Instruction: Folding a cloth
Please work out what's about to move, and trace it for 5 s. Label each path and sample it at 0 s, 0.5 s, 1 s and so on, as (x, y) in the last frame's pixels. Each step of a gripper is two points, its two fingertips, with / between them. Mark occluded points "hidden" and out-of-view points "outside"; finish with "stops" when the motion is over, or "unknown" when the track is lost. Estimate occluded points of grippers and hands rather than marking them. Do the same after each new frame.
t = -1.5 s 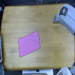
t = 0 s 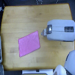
robot gripper: (41, 34)/(44, 36) (37, 37)/(41, 38) (32, 40)/(37, 41) (31, 39)/(37, 40) (32, 38)/(38, 39) (31, 38)/(37, 39) (31, 39)/(37, 40) (32, 40)/(36, 40) (34, 40)/(36, 40) (35, 39)/(36, 39) (35, 39)/(35, 39)

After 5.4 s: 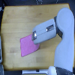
pink cloth: (29, 44) (27, 47) (24, 48) (23, 48) (22, 47) (22, 47) (21, 48) (21, 48) (21, 47) stops
robot gripper: (33, 39)/(34, 39) (29, 45)/(30, 45) (23, 47)/(24, 47) (21, 45)/(22, 46) (19, 44)/(19, 45) (17, 45)/(18, 46) (16, 47)/(16, 48) (15, 47)/(16, 48) (16, 46)/(16, 47) (16, 45)/(17, 46) (16, 45)/(18, 45)

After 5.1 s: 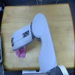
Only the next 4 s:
robot gripper: (16, 45)/(18, 45) (15, 44)/(20, 45) (13, 39)/(18, 41) (12, 30)/(17, 32) (13, 24)/(18, 26) (19, 23)/(24, 25) (27, 23)/(31, 26) (35, 20)/(37, 23) (39, 19)/(41, 22)

